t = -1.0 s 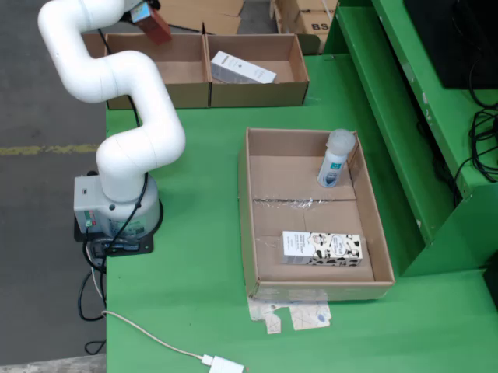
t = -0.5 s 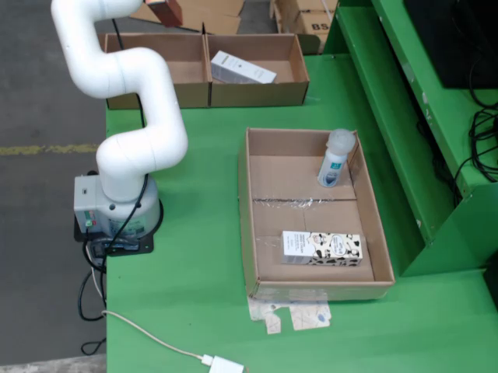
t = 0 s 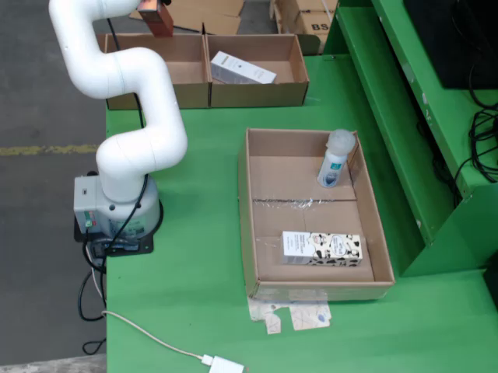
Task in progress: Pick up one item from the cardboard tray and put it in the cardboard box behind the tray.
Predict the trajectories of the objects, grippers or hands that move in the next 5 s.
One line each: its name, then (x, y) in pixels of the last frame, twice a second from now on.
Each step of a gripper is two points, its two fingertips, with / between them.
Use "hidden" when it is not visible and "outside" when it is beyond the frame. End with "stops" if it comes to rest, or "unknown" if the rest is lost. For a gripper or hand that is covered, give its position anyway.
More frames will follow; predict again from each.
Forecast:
red-orange carton: (156, 16) (156, 16) (156, 16) (153, 34) (150, 55) (149, 59) (149, 59) hidden (152, 71) stops
black two-finger gripper: (144, 12)/(165, 8) (144, 12)/(165, 8) (144, 12)/(165, 8) (139, 29)/(162, 26) (136, 48)/(162, 49) (136, 51)/(162, 54) (136, 51)/(162, 54) (135, 52)/(164, 54) (127, 53)/(173, 51) (121, 53)/(178, 46) (120, 52)/(179, 45)

